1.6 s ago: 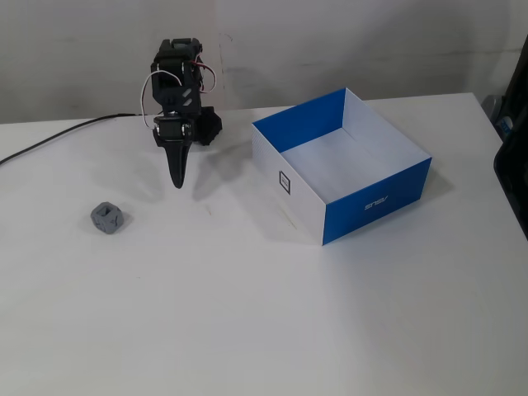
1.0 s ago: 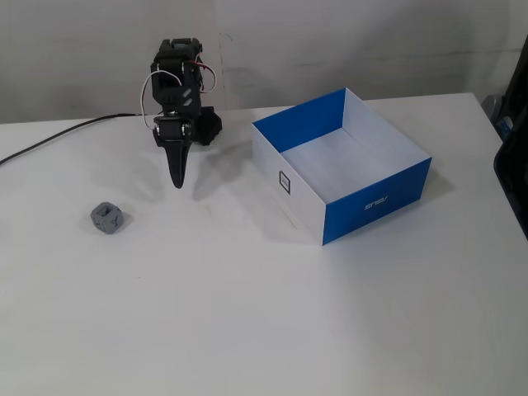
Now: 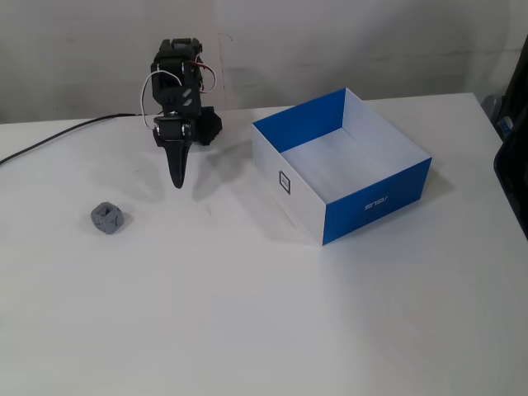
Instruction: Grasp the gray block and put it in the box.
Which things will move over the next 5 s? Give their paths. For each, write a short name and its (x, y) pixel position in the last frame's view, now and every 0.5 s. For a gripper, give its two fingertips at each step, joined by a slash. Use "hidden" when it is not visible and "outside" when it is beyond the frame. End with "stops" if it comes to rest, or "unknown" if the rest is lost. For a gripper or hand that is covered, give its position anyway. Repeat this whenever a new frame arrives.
black gripper: (178, 185)/(178, 187) (177, 185)/(177, 188) (175, 186)/(175, 188) (159, 184)/(159, 186) (129, 180)/(128, 182) (125, 193)/(124, 196) (118, 187)/(117, 190) (108, 193)/(109, 197) (100, 197)/(104, 204) (102, 196)/(114, 211) (106, 200)/(122, 217)

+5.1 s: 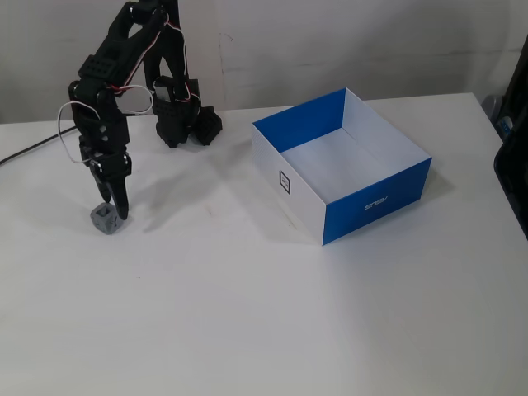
gray block: (107, 218) (108, 219) (108, 219) (108, 220) (103, 218) (98, 217) (134, 199) (182, 178) (231, 154) (289, 124) (305, 134)
black gripper: (107, 201)/(124, 219) (105, 203)/(120, 220) (103, 205)/(115, 222) (101, 207)/(111, 224) (100, 209)/(112, 223) (95, 209)/(107, 223) (129, 189)/(144, 203) (173, 165)/(193, 179) (219, 140)/(244, 153) (276, 112)/(302, 119) (300, 105)/(332, 107)

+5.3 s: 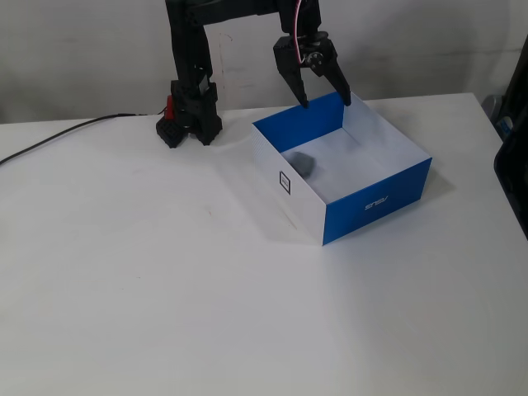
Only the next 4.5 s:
gray block: (300, 165) (281, 154) stops
black gripper: (305, 106)/(348, 105) (291, 120)/(302, 121) (232, 149)/(236, 152) (175, 171)/(175, 174) (173, 175)/(174, 177) (172, 178)/(172, 180) (173, 184)/(173, 186) stops

